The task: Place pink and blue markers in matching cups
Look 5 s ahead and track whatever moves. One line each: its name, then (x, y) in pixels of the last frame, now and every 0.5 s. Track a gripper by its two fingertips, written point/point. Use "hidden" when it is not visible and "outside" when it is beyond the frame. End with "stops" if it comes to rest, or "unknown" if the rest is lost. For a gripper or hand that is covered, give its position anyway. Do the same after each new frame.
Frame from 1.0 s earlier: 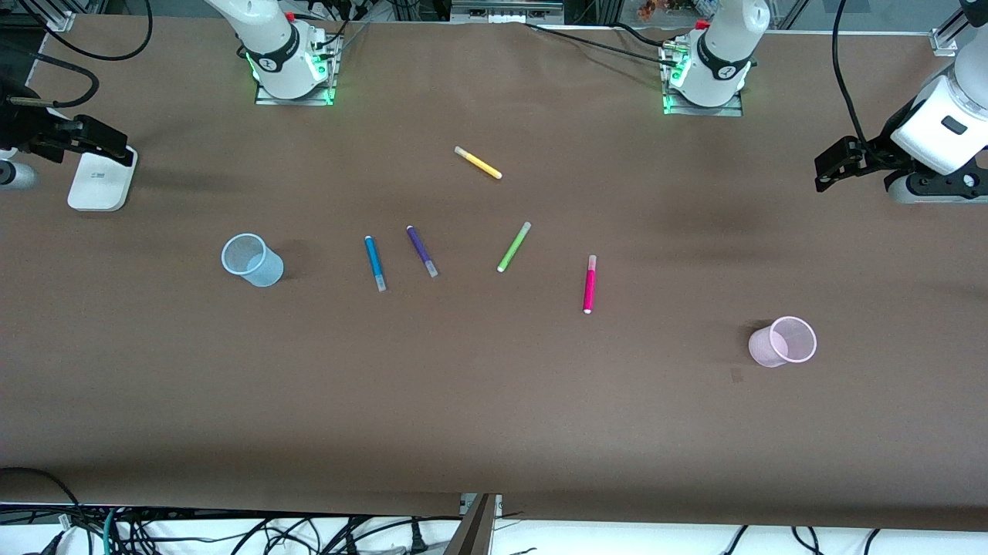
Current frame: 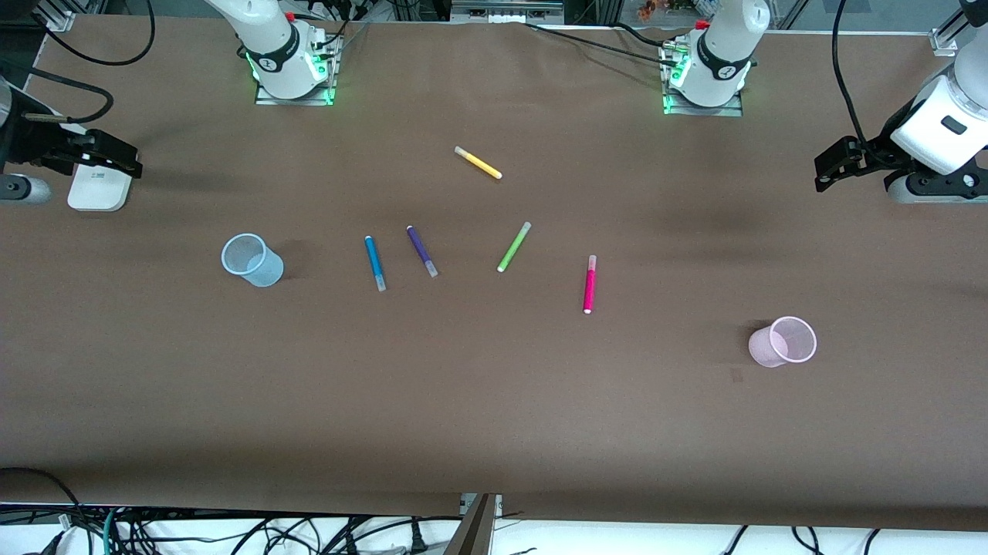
robot's left gripper: (819, 186)/(882, 186) (819, 186)/(882, 186) (818, 186)/(882, 186) (814, 173)/(877, 173) (757, 188)/(815, 193) (679, 243)/(727, 250) (607, 267)/(651, 273) (590, 269)/(629, 279) (580, 269)/(617, 279) (589, 273)/(604, 277) (600, 267)/(607, 269)
robot's right gripper: (74, 170)/(137, 172) (138, 205)/(196, 204) (221, 251)/(273, 243) (292, 273)/(338, 261) (326, 283)/(367, 269) (345, 284)/(384, 272) (354, 284)/(391, 273) (371, 281)/(380, 278) (371, 284)/(378, 282) (319, 276)/(326, 272) (275, 265)/(280, 258)

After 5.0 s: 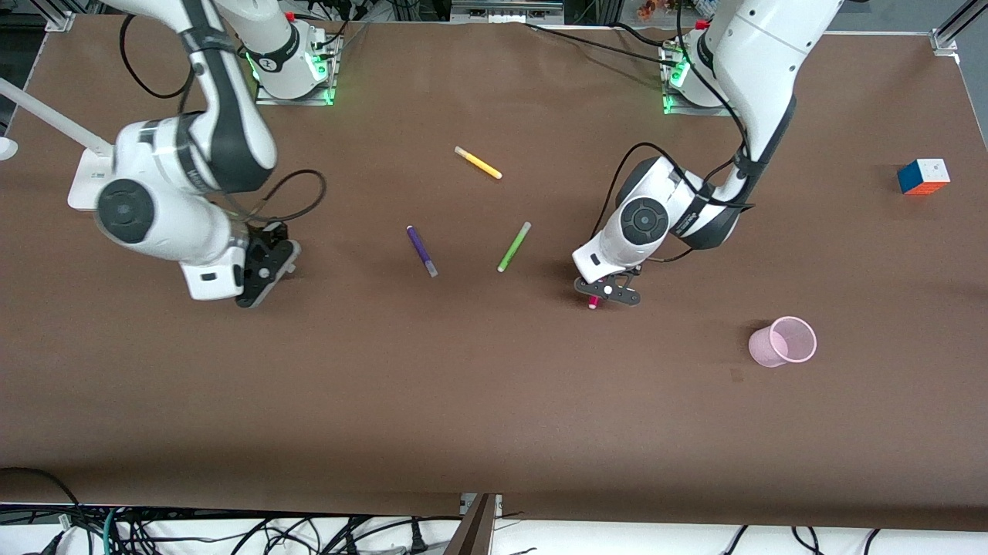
pink marker: (596, 281) hidden hidden hidden hidden hidden hidden hidden (789, 336) stops
robot's left gripper: (599, 267)/(606, 269) (662, 247)/(670, 249) (756, 257)/(764, 263) (819, 284)/(825, 291) (836, 301)/(841, 308) (837, 305)/(842, 313) (828, 298)/(849, 326) (798, 272)/(842, 304) (808, 225)/(866, 238) (817, 174)/(881, 180) (814, 174)/(877, 179)
robot's right gripper: (276, 264)/(282, 258) (247, 264)/(251, 256) (255, 254)/(256, 245) (253, 248)/(254, 240) (257, 248)/(257, 240) (248, 265)/(250, 233) (210, 276)/(223, 234) (180, 262)/(212, 237) (180, 246)/(224, 238) (130, 219)/(187, 214) (48, 167)/(112, 166)

